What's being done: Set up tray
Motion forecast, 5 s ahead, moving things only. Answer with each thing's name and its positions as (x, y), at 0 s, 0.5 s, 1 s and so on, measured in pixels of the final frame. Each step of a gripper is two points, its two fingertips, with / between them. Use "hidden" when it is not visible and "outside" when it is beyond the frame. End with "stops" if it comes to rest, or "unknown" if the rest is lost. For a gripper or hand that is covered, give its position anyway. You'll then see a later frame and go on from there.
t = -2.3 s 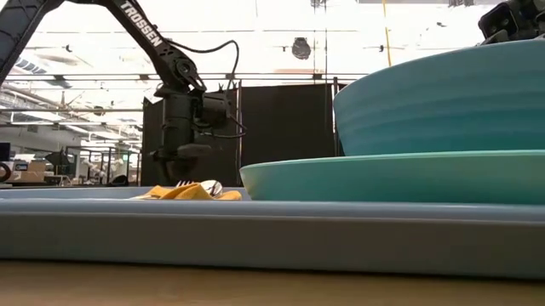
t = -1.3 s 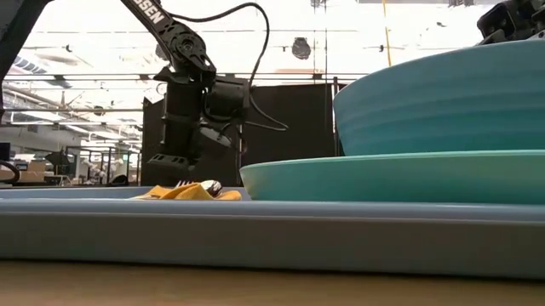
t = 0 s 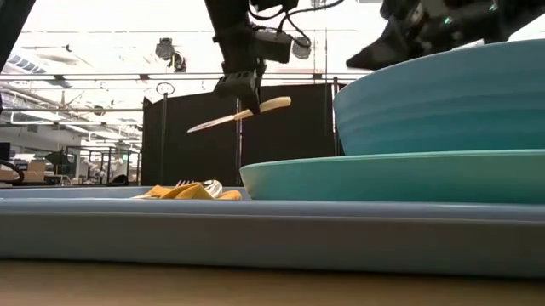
knife with pale yellow handle: (244, 114) (250, 105) (257, 96) (264, 88) (259, 99) (260, 99) (263, 86) (269, 65) (270, 56) (270, 47) (271, 37)
robot's left gripper: (258, 108)/(257, 111) (266, 92)/(265, 96) (269, 82)/(266, 86) (275, 82)/(271, 86) (270, 93)/(266, 98) (277, 91)/(273, 95) (271, 92)/(268, 96) (278, 80)/(275, 93) (282, 58)/(286, 69) (276, 36)/(285, 49) (234, 6)/(248, 20)
robot's right gripper: (346, 67)/(346, 67) (324, 59)/(320, 77) (322, 34)/(314, 62) (297, 61)/(295, 84) (290, 67)/(288, 94) (288, 65)/(286, 89) (285, 85)/(284, 91) (277, 75)/(276, 80) (322, 125)/(323, 129) (317, 86)/(317, 90) (289, 54)/(290, 58)

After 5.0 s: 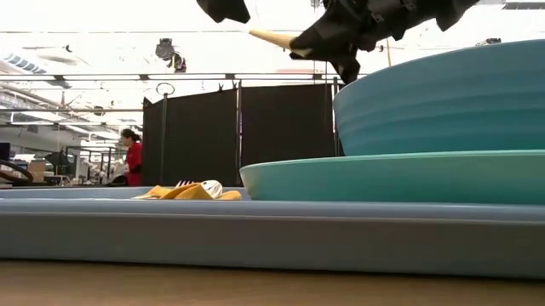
knife with pale yellow handle: (271, 37) (294, 23) (300, 17) (326, 31) (352, 46) (333, 55) (327, 53) (326, 51) (322, 57) (313, 78) (303, 98)
robot's left gripper: (234, 6)/(248, 20) (223, 5)/(241, 15) (251, 65)/(255, 68) (312, 86)/(313, 86) (296, 62)/(296, 61) (300, 42)/(300, 38) (299, 44)/(300, 25) (314, 35)/(316, 15) (314, 33)/(316, 24) (312, 30)/(312, 30) (305, 43)/(305, 43)
robot's right gripper: (289, 54)/(290, 58) (303, 34)/(302, 39) (307, 27)/(306, 33) (350, 33)/(349, 37) (357, 55)/(357, 58) (334, 66)/(334, 70) (333, 65)/(333, 69) (333, 64)/(333, 68) (333, 63)/(333, 66) (335, 62)/(334, 70) (353, 67)/(352, 85)

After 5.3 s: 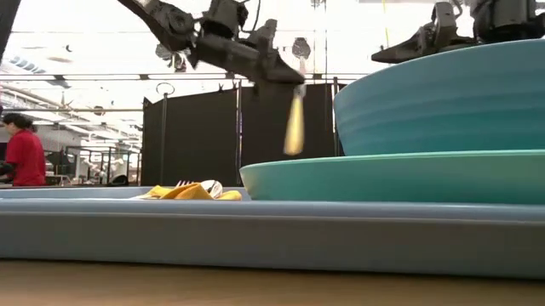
knife with pale yellow handle: (297, 110) (246, 126) (206, 140) (210, 148) (206, 149) (210, 156) (201, 174) (194, 185) (192, 187) stops
robot's left gripper: (306, 76)/(306, 76) (250, 67)/(250, 67) (235, 92)/(235, 92) (236, 109)/(236, 109) (235, 94)/(235, 93) (240, 119)/(240, 119) (231, 166)/(231, 166) (225, 185)/(226, 183) (228, 184)/(233, 174) (228, 186)/(238, 166) (230, 185)/(244, 156)
robot's right gripper: (370, 63)/(369, 80) (383, 61)/(381, 77) (383, 57)/(382, 73) (383, 57)/(382, 72) (384, 56)/(381, 72) stops

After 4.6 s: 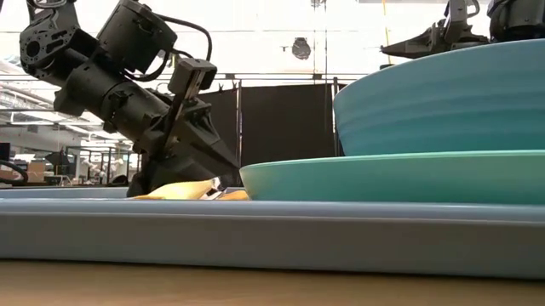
knife with pale yellow handle: (190, 189) (190, 189) (190, 189) (199, 183) (187, 198) stops
yellow cloth napkin: (189, 196) (189, 196) (189, 196) (186, 196) (179, 196) stops
robot's left gripper: (227, 186)/(238, 165) (232, 183)/(245, 153) (230, 184)/(244, 153) (243, 173)/(256, 141) (225, 198)/(243, 170) (220, 199)/(238, 170) (234, 131)/(245, 100) (219, 34)/(217, 11) (175, 57)/(174, 41) (149, 78)/(148, 65) (136, 88)/(136, 78)
robot's right gripper: (384, 55)/(381, 71) (384, 52)/(382, 68) (384, 52)/(382, 68) (384, 52)/(382, 68) (384, 52)/(382, 68) (384, 52)/(382, 68) (385, 51)/(382, 67) (407, 16)/(398, 34) (430, 31)/(429, 44) (423, 55)/(422, 65) (418, 57)/(415, 69)

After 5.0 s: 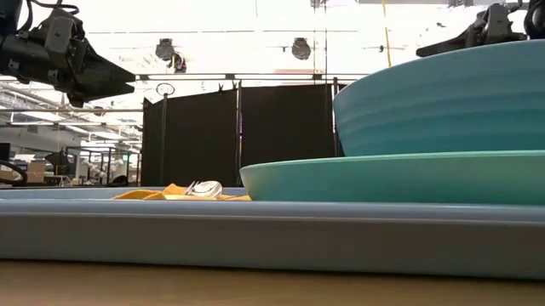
robot's left gripper: (136, 88)/(136, 78) (130, 93)/(131, 82) (128, 101)/(128, 91) (133, 91)/(131, 81) (140, 87)/(131, 76) (144, 107)/(136, 97) stops
robot's right gripper: (418, 57)/(415, 69) (408, 92)/(406, 100) (415, 82)/(411, 90) (419, 68)/(414, 77) (421, 64)/(415, 73) stops

